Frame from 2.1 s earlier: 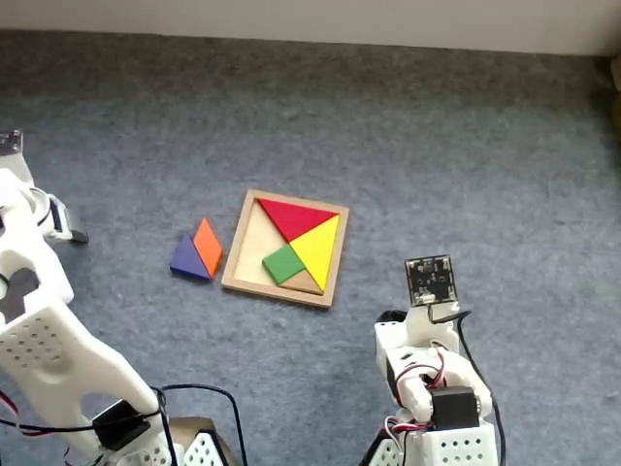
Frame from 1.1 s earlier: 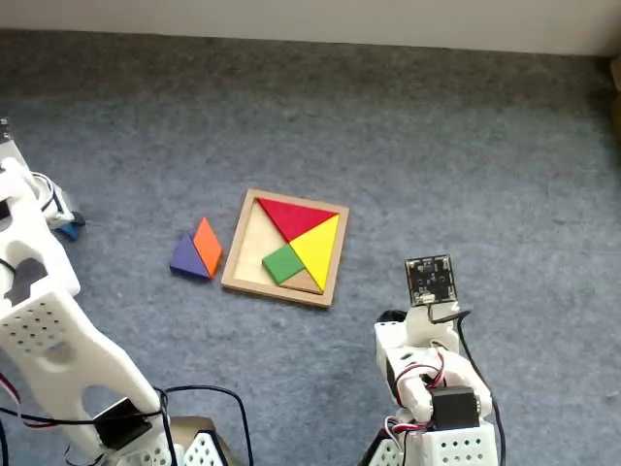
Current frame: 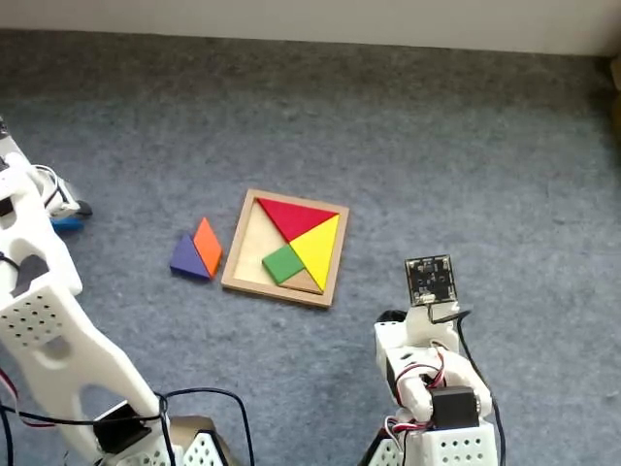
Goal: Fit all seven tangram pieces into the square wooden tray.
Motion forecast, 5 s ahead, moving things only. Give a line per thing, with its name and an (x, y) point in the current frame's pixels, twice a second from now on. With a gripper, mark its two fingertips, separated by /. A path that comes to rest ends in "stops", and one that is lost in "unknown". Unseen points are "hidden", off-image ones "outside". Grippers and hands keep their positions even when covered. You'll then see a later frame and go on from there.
small blue triangle: (64, 221) (77, 215) (81, 209) (125, 203) (172, 213) (215, 227) (257, 242) (273, 250) (262, 244) stops
left gripper: (53, 224)/(89, 213) (65, 218)/(92, 210) (69, 209)/(93, 207) (116, 198)/(140, 199) (163, 206)/(186, 210) (204, 222)/(226, 230) (246, 237)/(266, 249) (261, 245)/(282, 258) (252, 236)/(272, 249) (252, 240)/(276, 256) (243, 235)/(268, 250)

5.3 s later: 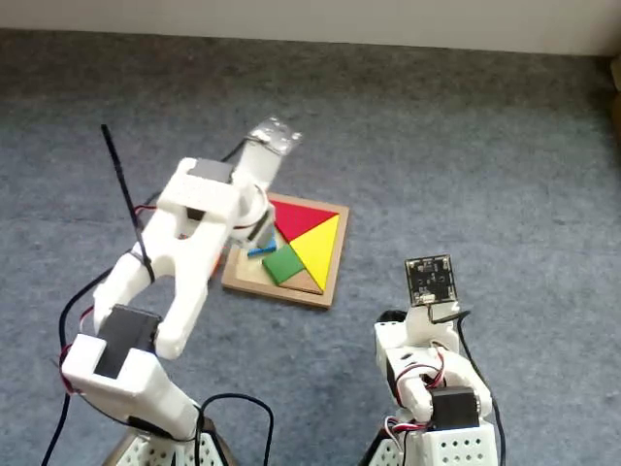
small blue triangle: (264, 243) (264, 242) (271, 242) (278, 242) stops
purple triangle: hidden (188, 259) hidden (188, 259) (188, 259) (188, 259) (184, 263) (178, 271) (177, 276) (173, 272) (170, 263)
orange parallelogram: (208, 248) (208, 248) (208, 248) hidden (208, 248) (207, 240) (205, 236) (201, 240) (201, 240) (204, 232) (208, 222)
left gripper: (237, 232)/(262, 247) (215, 230)/(238, 239) (235, 240)/(257, 249) (226, 231)/(255, 244) (180, 234)/(221, 246) (163, 248)/(205, 256) (162, 254)/(200, 261) (157, 261)/(195, 266) (152, 280)/(198, 279) (157, 281)/(191, 278) (152, 267)/(191, 267)

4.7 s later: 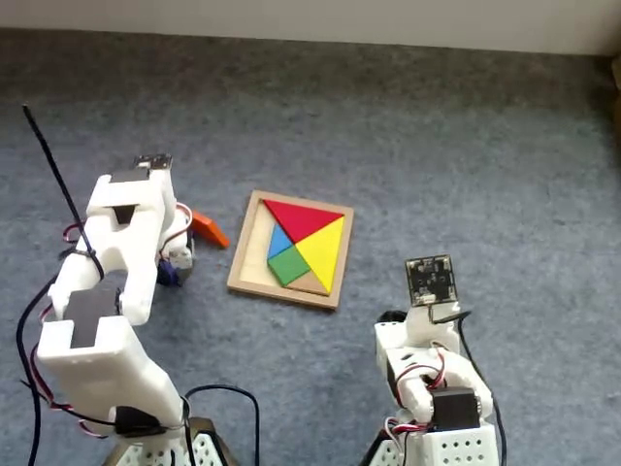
purple triangle: (170, 269) (170, 258) (171, 257) (172, 255) (173, 253) (175, 251) (176, 250) (176, 251) (179, 254) (185, 259) (243, 266)
left gripper: (159, 274)/(184, 272) (147, 262)/(196, 263) (151, 257)/(195, 263) (154, 251)/(194, 262) (157, 246)/(193, 262) (160, 244)/(191, 258) (160, 244)/(194, 257) (161, 244)/(192, 256) (165, 245)/(195, 258) (169, 247)/(202, 263) (223, 256)/(260, 264)

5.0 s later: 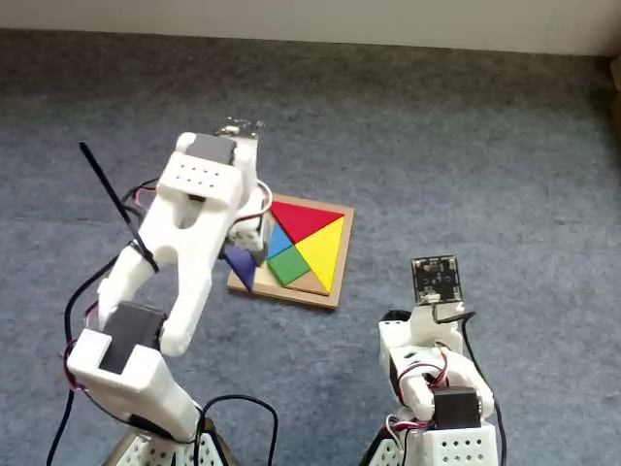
purple triangle: (243, 266) (257, 287) (263, 278) (258, 273) (258, 272) stops
orange parallelogram: hidden hidden hidden hidden hidden hidden hidden hidden (213, 218) hidden (200, 213)
left gripper: (223, 256)/(260, 264) (238, 280)/(272, 287) (242, 274)/(264, 271) (234, 275)/(254, 271) (241, 281)/(259, 277) (238, 277)/(255, 273) (222, 263)/(238, 260) (210, 250)/(225, 247) (210, 236)/(230, 236) (203, 230)/(228, 236) (184, 220)/(218, 221)

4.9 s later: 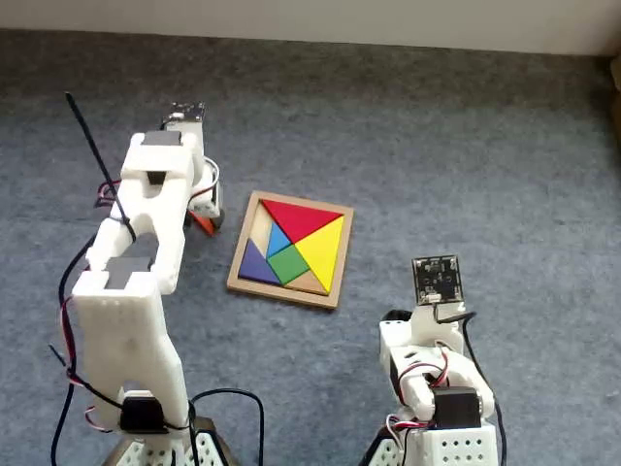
orange parallelogram: (200, 214) (200, 209) (196, 210) (192, 213) (197, 218) (241, 224) (253, 227) (256, 227) (265, 230) (273, 232) (278, 233)
left gripper: (185, 224)/(217, 226) (178, 201)/(221, 199) (174, 210)/(217, 209) (173, 213)/(207, 210) (179, 213)/(210, 212) (225, 215)/(257, 220) (238, 217)/(270, 223) (239, 217)/(275, 223) (250, 214)/(288, 220) (259, 217)/(298, 225) (268, 223)/(308, 234)

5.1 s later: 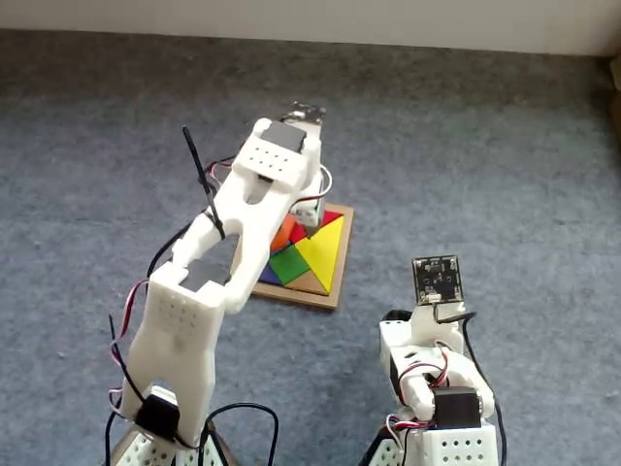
orange parallelogram: (278, 233) (269, 233) (268, 229) (280, 226) (284, 234) (276, 229) (277, 228) (269, 225) (261, 222) stops
left gripper: (270, 225)/(310, 236) (256, 226)/(296, 235) (254, 221)/(295, 230) (268, 214)/(311, 223) (274, 226)/(314, 238) (264, 221)/(306, 231) (262, 217)/(304, 226) (254, 217)/(295, 226) (246, 218)/(285, 226) (245, 217)/(278, 223) (245, 217)/(278, 223)

